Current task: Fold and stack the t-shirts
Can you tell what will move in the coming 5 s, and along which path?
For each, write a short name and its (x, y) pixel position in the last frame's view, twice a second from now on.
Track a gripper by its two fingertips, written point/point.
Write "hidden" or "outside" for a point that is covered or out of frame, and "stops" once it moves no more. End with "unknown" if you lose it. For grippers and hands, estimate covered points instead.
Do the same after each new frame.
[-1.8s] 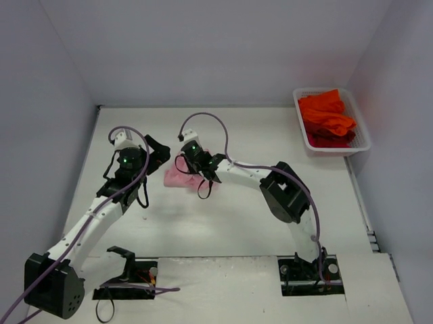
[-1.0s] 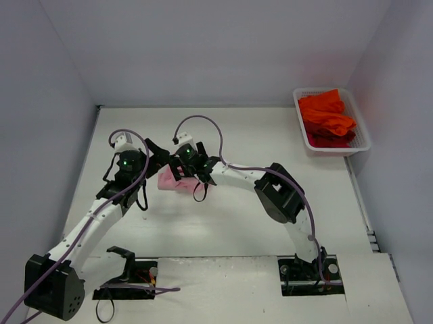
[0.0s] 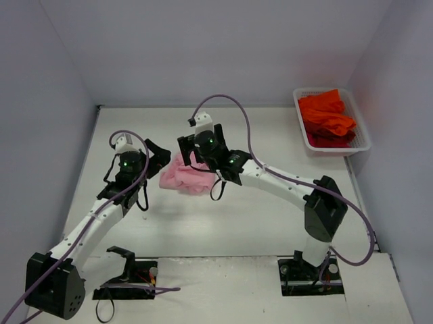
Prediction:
robot's left gripper: (152, 164)/(168, 151) (175, 165)/(192, 155) (189, 161)/(205, 151) (191, 163)/(207, 152) (191, 167)/(206, 155) (196, 170)/(211, 159) (206, 170)/(222, 160) (198, 168)/(214, 158) (194, 165)/(210, 155) (192, 160)/(207, 150) (192, 156)/(207, 146)
robot's right gripper: (185, 151)/(208, 143) (202, 169)/(225, 163) (205, 181)/(228, 175) (202, 183)/(225, 177) (203, 185)/(226, 179) (209, 188)/(231, 182) (214, 185)/(237, 180) (217, 180)/(240, 177) stops

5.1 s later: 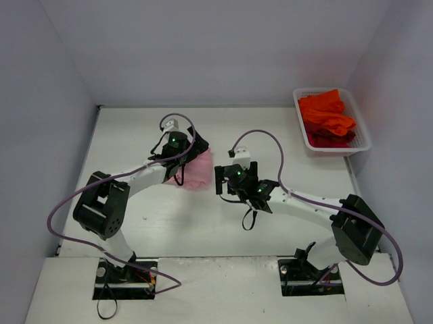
robot's left gripper: (192, 154)/(208, 143) (192, 152)/(208, 142) (188, 150)/(203, 140) (186, 151)/(201, 140) (191, 157)/(207, 147) (193, 168)/(210, 157) (187, 171)/(203, 160) (180, 177)/(196, 165) (178, 176)/(193, 164) (177, 162)/(194, 150) (197, 159)/(213, 149)

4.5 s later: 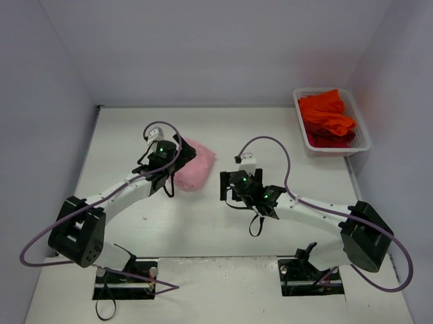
pink t-shirt: (189, 165) (189, 166) (189, 167) (187, 172) (184, 178) (180, 181) (177, 184) (177, 183) (177, 183) (176, 182) (170, 178)
robot's left gripper: (178, 161)/(194, 150) (198, 160)/(214, 150) (198, 168)/(214, 157) (197, 173)/(214, 163) (190, 183)/(208, 175) (180, 189)/(199, 181) (177, 181)/(196, 172) (172, 184)/(191, 174) (172, 192)/(191, 182) (171, 189)/(189, 178) (165, 185)/(184, 174)
robot's right gripper: (222, 190)/(245, 188) (223, 189)/(246, 187) (224, 188)/(247, 187) (225, 187)/(248, 186) (223, 183)/(246, 181) (224, 179)/(248, 178) (227, 182)/(250, 181) (228, 182)/(251, 181) (229, 181)/(253, 181) (231, 182)/(255, 181) (239, 180)/(263, 180)

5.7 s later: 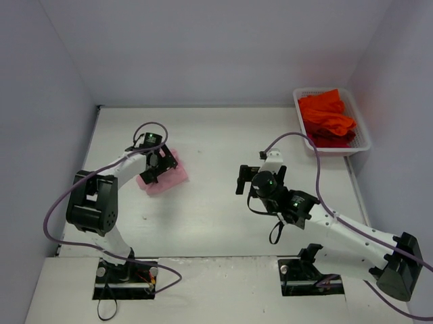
pink t-shirt: (161, 171) (152, 169) (146, 166) (137, 166) (129, 167) (125, 166) (122, 166) stops
robot's left gripper: (157, 179)/(174, 168) (147, 177)/(164, 165) (142, 174)/(159, 162) (132, 175)/(150, 166) (120, 175)/(139, 166) (116, 173)/(135, 166) (114, 171)/(133, 165) (113, 170)/(133, 165) (111, 162)/(132, 154) (109, 178)/(129, 167) (101, 188)/(119, 175)
robot's right gripper: (238, 180)/(263, 180) (237, 179)/(261, 179) (239, 177)/(263, 178) (241, 175)/(265, 176) (242, 174)/(267, 175) stops

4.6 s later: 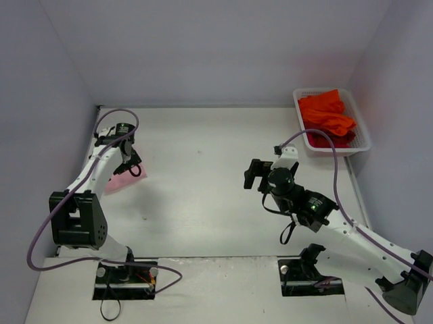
pink t-shirt: (122, 169) (122, 169) (122, 169) (122, 169) (121, 163) (120, 158) (119, 153) (117, 147) (116, 140) (114, 133) (113, 128)
robot's left gripper: (109, 178)/(129, 167) (99, 190)/(117, 177) (95, 193)/(112, 179) (96, 195)/(113, 181) (95, 189)/(112, 176) (94, 183)/(111, 171) (94, 178)/(110, 167) (92, 172)/(108, 161) (92, 163)/(108, 151) (90, 156)/(107, 145) (88, 151)/(104, 140)
robot's right gripper: (245, 172)/(270, 174) (244, 174)/(269, 175) (243, 175)/(267, 176) (242, 175)/(267, 176) (241, 176)/(265, 176) (239, 176)/(264, 177) (236, 176)/(260, 176) (232, 175)/(256, 175) (230, 176)/(254, 176) (227, 176)/(251, 176) (225, 177)/(248, 177)

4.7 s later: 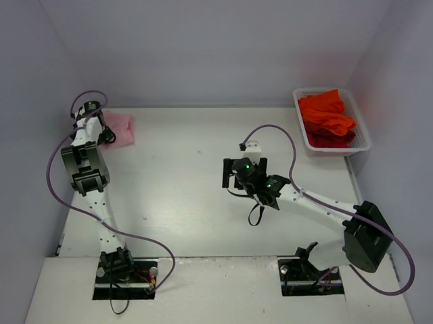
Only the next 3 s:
robot's left gripper: (89, 153)/(105, 143) (88, 149)/(104, 138) (94, 148)/(110, 138) (91, 133)/(110, 121) (136, 136)/(158, 127) (135, 159)/(157, 148) (141, 164)/(163, 154)
robot's right gripper: (226, 176)/(249, 176) (225, 177)/(248, 177) (223, 175)/(247, 175) (226, 169)/(250, 170) (240, 156)/(265, 158) (253, 143)/(278, 148) (256, 141)/(281, 147)

